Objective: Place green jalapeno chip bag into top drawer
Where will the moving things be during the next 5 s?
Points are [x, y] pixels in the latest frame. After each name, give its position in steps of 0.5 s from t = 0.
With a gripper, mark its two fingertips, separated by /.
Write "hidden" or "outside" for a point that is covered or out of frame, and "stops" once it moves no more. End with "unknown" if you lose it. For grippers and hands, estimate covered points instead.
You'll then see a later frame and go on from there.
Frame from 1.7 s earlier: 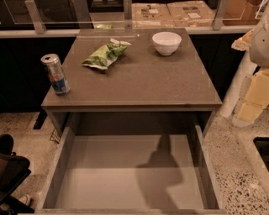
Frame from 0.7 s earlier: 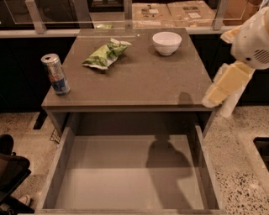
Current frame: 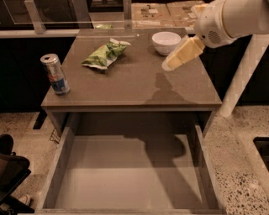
green jalapeno chip bag: [106, 55] [106, 55] [106, 55] [106, 55] [106, 55] [106, 55] [106, 55] [105, 55] [101, 57] [96, 59] [91, 61]
robot gripper with yellow fingers: [166, 67]/[193, 9] [157, 58]/[184, 5] [148, 50]/[176, 1] [130, 52]/[153, 1] [120, 55]/[140, 4] [112, 59]/[130, 10] [106, 64]/[123, 18] [103, 69]/[119, 27] [103, 71]/[118, 35] [102, 71]/[115, 41] [101, 71]/[111, 47]

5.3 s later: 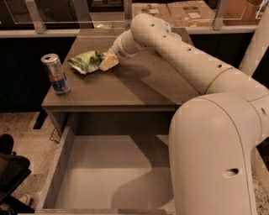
green jalapeno chip bag: [90, 61] [94, 55] [93, 54] [93, 47] [94, 40] [97, 46] [108, 66] [125, 85] [134, 102] [140, 119] [147, 135]
robot gripper with yellow fingers: [101, 68]/[108, 50] [106, 59]/[107, 51] [106, 57]/[108, 50] [106, 48]/[108, 41] [108, 40]/[111, 33] [113, 45]/[115, 35] [124, 65]/[127, 54] [140, 84]/[145, 72] [149, 102]/[156, 90] [156, 119]/[163, 107] [163, 136]/[170, 125]

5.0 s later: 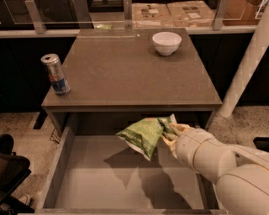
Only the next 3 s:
green jalapeno chip bag: [147, 135] [152, 144] [157, 154] [150, 156] [143, 158] [144, 159] [144, 164]
robot gripper with yellow fingers: [163, 136]/[170, 125] [167, 146]/[174, 135] [172, 155]/[178, 145] [165, 156]/[170, 146] [157, 156]/[162, 148] [156, 158]/[163, 147] [152, 162]/[164, 147]

